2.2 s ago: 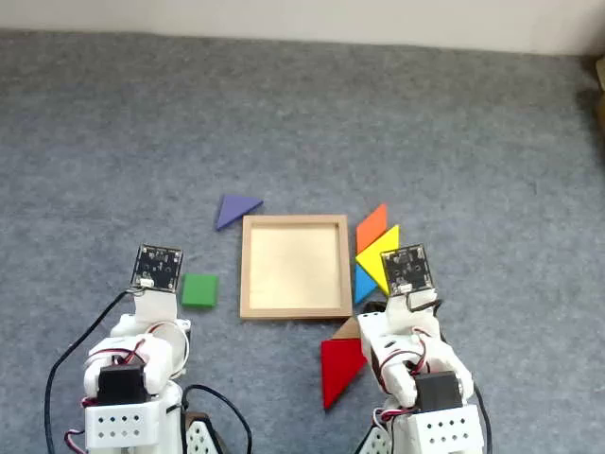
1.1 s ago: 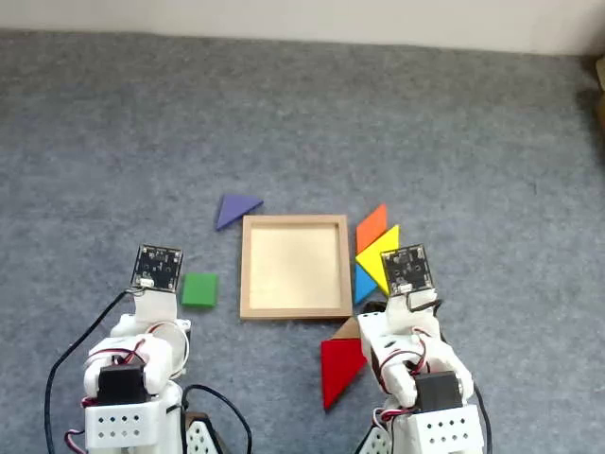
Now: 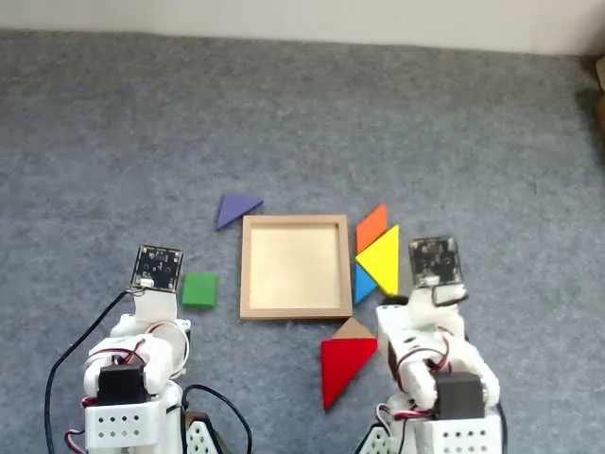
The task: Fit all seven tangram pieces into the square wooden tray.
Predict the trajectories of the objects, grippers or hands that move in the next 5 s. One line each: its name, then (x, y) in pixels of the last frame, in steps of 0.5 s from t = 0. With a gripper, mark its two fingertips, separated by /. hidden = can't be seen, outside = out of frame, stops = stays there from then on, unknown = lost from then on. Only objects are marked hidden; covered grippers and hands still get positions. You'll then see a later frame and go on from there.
blue small triangle: (364, 284) (364, 284) (364, 284) (364, 284) (364, 284) (365, 285) (365, 289) (366, 295) (366, 299) stops
right gripper: (410, 323)/(420, 322) (397, 277)/(410, 276) (377, 250)/(401, 249) (366, 245)/(400, 244) (365, 246)/(403, 247) (366, 248)/(403, 248) (366, 253)/(402, 251) (367, 258)/(400, 254) (367, 262)/(399, 256) stops

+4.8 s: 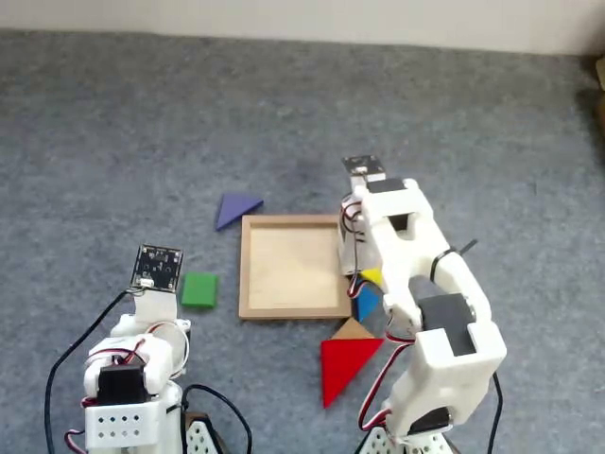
yellow large triangle: (384, 266) (386, 265) (365, 257) (351, 259) (353, 261) (352, 265) (345, 268) (349, 268) (355, 268) (355, 272) (344, 271)
right gripper: (367, 264)/(398, 257) (370, 262)/(401, 255) (346, 256)/(376, 248) (304, 267)/(338, 260) (332, 249)/(368, 241) (342, 253)/(375, 244) (329, 263)/(360, 252) (342, 259)/(371, 249) (361, 252)/(388, 244) (359, 265)/(382, 258) (343, 265)/(365, 258)

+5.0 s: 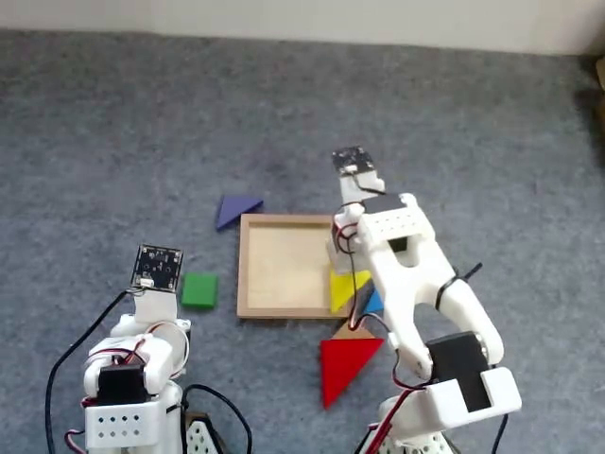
yellow large triangle: (344, 271) (318, 281) (314, 288) (315, 288) (304, 275) (294, 260) (302, 261) (318, 262) stops
right gripper: (343, 265)/(365, 258) (314, 274)/(334, 265) (309, 282)/(329, 271) (310, 283)/(330, 272) (301, 270)/(321, 261) (285, 259)/(310, 248) (285, 272)/(314, 257) (308, 289)/(336, 275) (322, 292)/(350, 277) (343, 337)/(365, 316) (353, 371)/(365, 341)

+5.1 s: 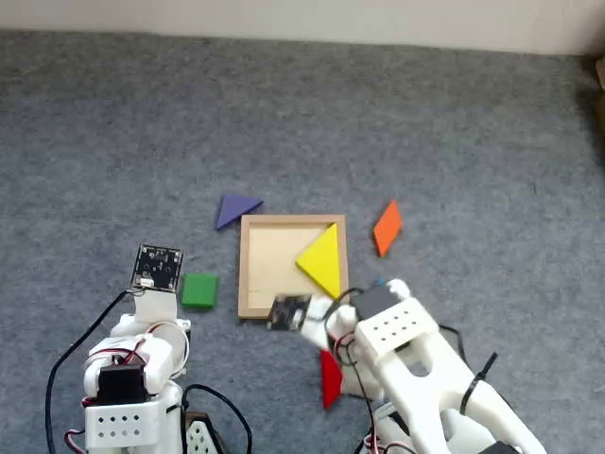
red large triangle: (344, 363) (334, 361) (320, 371) (314, 384) (313, 383) (312, 382) hidden hidden hidden (309, 375) (306, 374)
right gripper: (354, 376)/(364, 345) (340, 377)/(344, 343) (332, 386)/(336, 352) (328, 394)/(333, 360) (323, 394)/(326, 359) (318, 399)/(317, 364) (317, 405)/(316, 369) (317, 409)/(315, 374) (316, 406)/(315, 371) (313, 390)/(316, 353) (305, 372)/(312, 335)

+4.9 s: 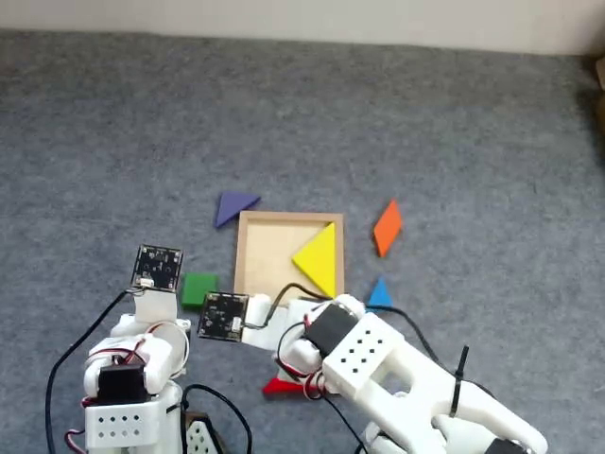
red large triangle: (306, 375) (307, 374) (308, 374) hidden hidden hidden hidden hidden (324, 376) stops
right gripper: (305, 369)/(313, 332) (302, 385)/(308, 349) (301, 389)/(306, 357) (300, 387)/(306, 356) (300, 386)/(307, 356) (300, 384)/(308, 355) (302, 382)/(312, 355) (306, 378)/(320, 356) (309, 375)/(328, 357) (312, 387)/(333, 371) (315, 384)/(337, 370)

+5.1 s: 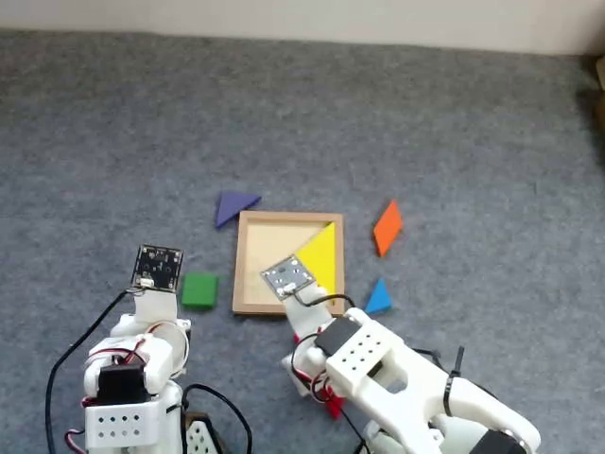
red large triangle: (325, 375) (338, 375) (349, 373) (351, 365) (339, 337) (309, 297) (297, 278) (294, 275) (291, 275) (289, 276) (294, 284)
right gripper: (316, 383)/(337, 369) (327, 380)/(348, 366) (336, 376)/(358, 362) (338, 366)/(360, 352) (326, 340)/(345, 323) (305, 307)/(314, 283) (295, 290)/(300, 265) (290, 288)/(298, 261) (287, 289)/(298, 260) (287, 290)/(300, 259) (298, 291)/(313, 261)

